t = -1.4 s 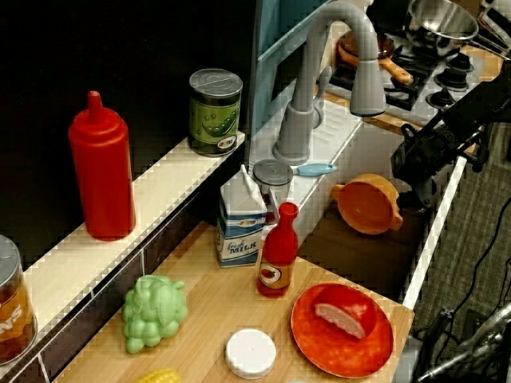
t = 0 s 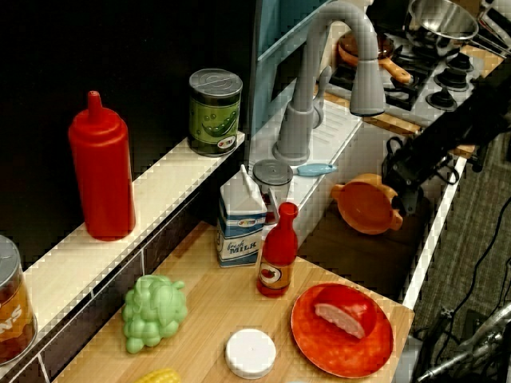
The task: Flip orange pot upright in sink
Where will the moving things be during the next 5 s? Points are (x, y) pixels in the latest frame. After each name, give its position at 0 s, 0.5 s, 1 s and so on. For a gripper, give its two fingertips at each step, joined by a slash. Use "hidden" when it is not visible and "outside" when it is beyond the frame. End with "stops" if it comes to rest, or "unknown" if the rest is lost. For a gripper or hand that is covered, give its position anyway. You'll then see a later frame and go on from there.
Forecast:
black robot gripper: (393, 207)/(396, 203) (393, 209)/(397, 204) (393, 209)/(396, 204) (390, 205)/(394, 203) (387, 204)/(392, 203) (384, 206)/(389, 206) (376, 205)/(382, 205) (368, 203)/(373, 202) (367, 200)/(372, 199) (377, 197)/(383, 197) (392, 176)/(398, 177)

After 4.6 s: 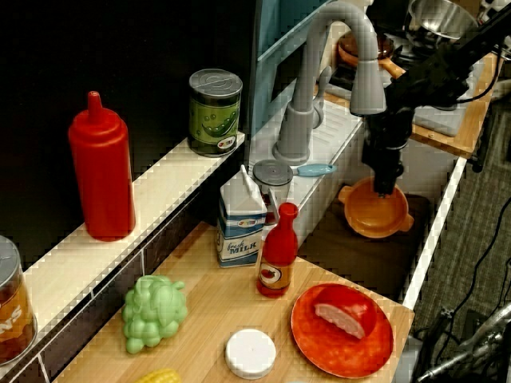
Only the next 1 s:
black robot gripper: (379, 196)/(386, 196) (395, 171)/(402, 172) (410, 146)/(418, 147)

